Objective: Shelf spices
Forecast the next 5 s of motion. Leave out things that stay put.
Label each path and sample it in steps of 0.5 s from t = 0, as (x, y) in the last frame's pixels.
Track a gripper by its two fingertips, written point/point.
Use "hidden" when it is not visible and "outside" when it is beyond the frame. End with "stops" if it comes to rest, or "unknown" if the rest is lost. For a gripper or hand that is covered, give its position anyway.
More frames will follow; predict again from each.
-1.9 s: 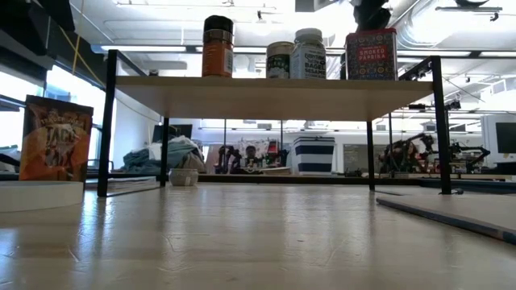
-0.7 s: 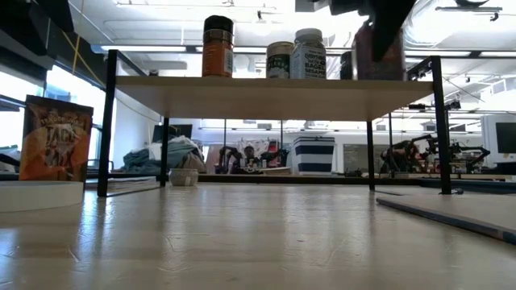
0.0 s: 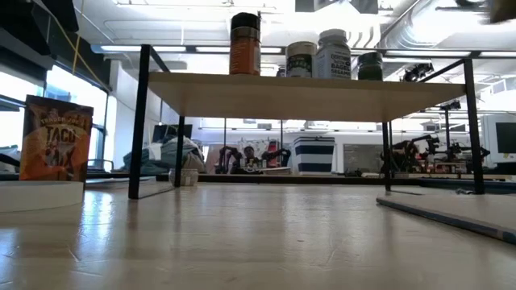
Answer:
dark green spice jar: (370, 71) (370, 71) (369, 71) (369, 71) (369, 71) (369, 71) (370, 71) (371, 71) (372, 71) (377, 61) (389, 50)
robot's left gripper: (49, 54)/(76, 33) (47, 54)/(74, 33) (32, 56)/(59, 35) (30, 56)/(57, 36) (32, 56)/(58, 36) (34, 55)/(60, 34) (29, 55)/(55, 34) (31, 55)/(57, 35) stops
robot's right gripper: outside outside outside outside outside/(462, 28) (369, 27)/(384, 43) (362, 62)/(369, 74) (373, 82)/(375, 91) (371, 84)/(372, 92) (375, 70)/(377, 74) (388, 42)/(397, 46)

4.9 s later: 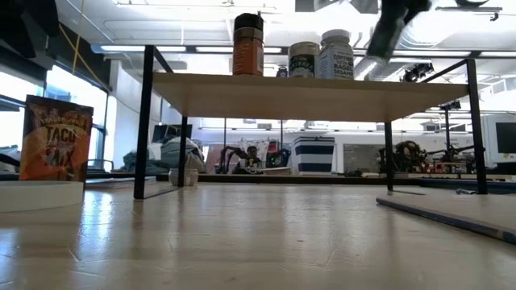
dark green spice jar: (385, 41) (406, 84) (427, 126) (444, 161) stops
robot's left gripper: (33, 57)/(56, 38) (34, 57)/(56, 38) (23, 57)/(45, 38) (21, 57)/(43, 38) (21, 57)/(43, 38) (30, 56)/(50, 35) (105, 7)/outside (176, 3)/outside (230, 28)/(234, 6) (255, 40)/(259, 15) (261, 63)/(269, 41)
robot's right gripper: (382, 36)/(390, 40) (414, 98)/(425, 97) (428, 144)/(443, 143) (430, 155)/(447, 155) (428, 153)/(451, 153) (394, 96)/(412, 98) (361, 15)/(373, 35) outside/(367, 14) outside/(371, 8) stops

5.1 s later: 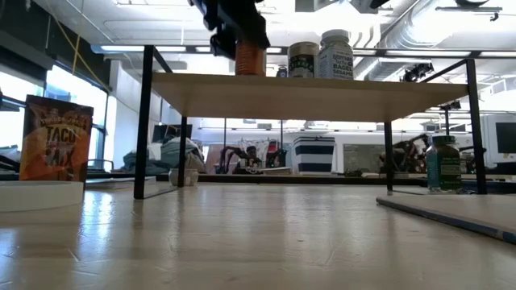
white bagel seasoning jar: (335, 58) (335, 58) (335, 58) (335, 58) (335, 58) (335, 58) (335, 58) (333, 58) (331, 59) (354, 57) hidden
robot's left gripper: (260, 69)/(268, 50) (253, 42)/(258, 29) outside outside outside outside (27, 23)/outside (75, 33)/outside (77, 35)/outside (78, 35)/outside (85, 35)/outside
robot's right gripper: outside/(371, 8) outside/(371, 9) outside/(368, 7) outside/(362, 4) outside/(361, 3) outside/(360, 3) outside/(348, 19) (326, 51)/(339, 60) (316, 75)/(331, 79) (335, 76)/(346, 76) (380, 5)/(387, 19)

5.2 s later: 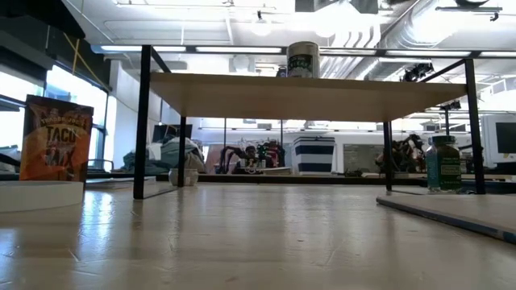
cream jar with green label: (303, 64) (303, 64) (303, 64) (303, 64) (303, 64) (303, 64) (303, 64) (303, 64) (305, 64) (312, 62) (314, 62)
robot's left gripper: (85, 37)/outside (87, 42)/(100, 8) (78, 44)/(89, 9) (83, 47)/(96, 13) (83, 50)/(97, 19) (82, 51)/(94, 21) (84, 53)/(98, 24) (86, 54)/(100, 26) (85, 54)/(99, 26) (80, 55)/(92, 26) (79, 55)/(91, 25)
robot's right gripper: outside outside outside outside outside outside outside outside/(303, 16) (285, 50)/(301, 60) (293, 45)/(308, 59) (294, 45)/(309, 58)

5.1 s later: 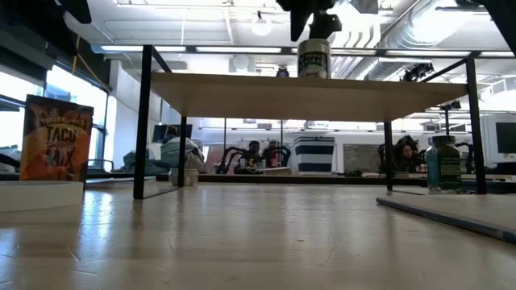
cream jar with green label: (314, 62) (314, 62) (314, 62) (316, 62) (319, 63) (336, 56) (373, 38) (410, 20) (409, 46) (398, 84) (392, 123)
robot's left gripper: (77, 55)/(89, 25) (67, 55)/(76, 24) (74, 54)/(85, 24) (68, 55)/(77, 23) (69, 55)/(78, 23) (76, 54)/(87, 24) (84, 53)/(96, 24) (93, 54)/(105, 28) (95, 56)/(107, 30) (98, 62)/(96, 40) (109, 61)/(126, 40)
robot's right gripper: (295, 41)/(310, 55) (345, 23)/(355, 39) (310, 25)/(324, 45) (302, 41)/(315, 59) (312, 61)/(325, 74) (307, 68)/(321, 79) (345, 48)/(354, 57) outside/(410, 4) (396, 24)/(413, 32) (369, 86)/(387, 86) (373, 140)/(391, 140)

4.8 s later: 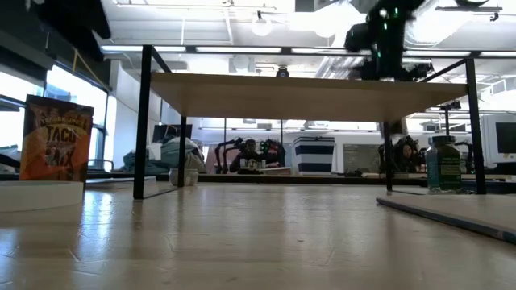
cream jar with green label: (391, 107) (394, 147) (395, 163) stops
brown spice packet: hidden hidden hidden hidden hidden hidden hidden (249, 74) (217, 19) hidden (139, 11)
robot's left gripper: (105, 61)/(112, 40) (110, 64)/(134, 43) (114, 67)/(139, 47) (127, 61)/(148, 45) (214, 42)/(227, 24) (242, 79)/(251, 62) (255, 97)/(264, 84) (258, 93)/(264, 86) (222, 11)/outside outside (173, 2)/outside
robot's right gripper: (376, 115)/(394, 113) (381, 160)/(399, 160) (372, 146)/(396, 147) (375, 105)/(400, 109) (348, 49)/(368, 65) (339, 16)/(357, 42) (338, 7)/(357, 35) (338, 9)/(358, 36) (337, 8)/(357, 35) (331, 9)/(353, 38) (326, 7)/(347, 39)

